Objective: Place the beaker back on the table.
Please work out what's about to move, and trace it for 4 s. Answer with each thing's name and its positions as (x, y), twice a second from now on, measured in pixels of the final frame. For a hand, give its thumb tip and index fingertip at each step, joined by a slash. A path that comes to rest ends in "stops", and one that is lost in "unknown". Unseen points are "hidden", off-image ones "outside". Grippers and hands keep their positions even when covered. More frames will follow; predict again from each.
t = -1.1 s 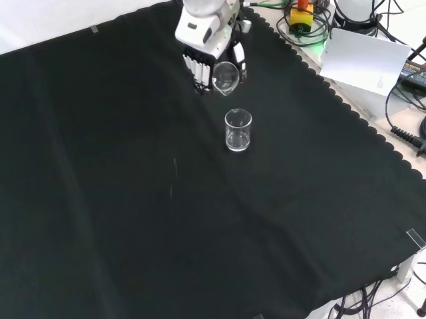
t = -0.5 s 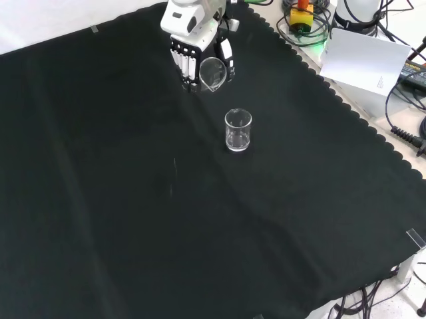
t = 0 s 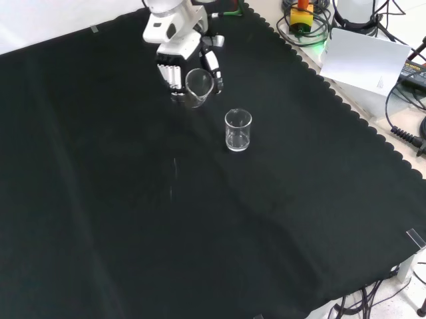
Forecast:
clear glass beaker: (198, 88) (178, 106) (174, 117) (173, 124) (172, 125) (171, 126) (170, 129) stops
robot hand: (218, 91)/(180, 100) (198, 108)/(162, 116) (194, 119)/(160, 127) (193, 126)/(159, 134) (191, 126)/(158, 134) (191, 127)/(157, 134) (189, 128)/(158, 135) (190, 123)/(154, 134) (193, 118)/(150, 132)

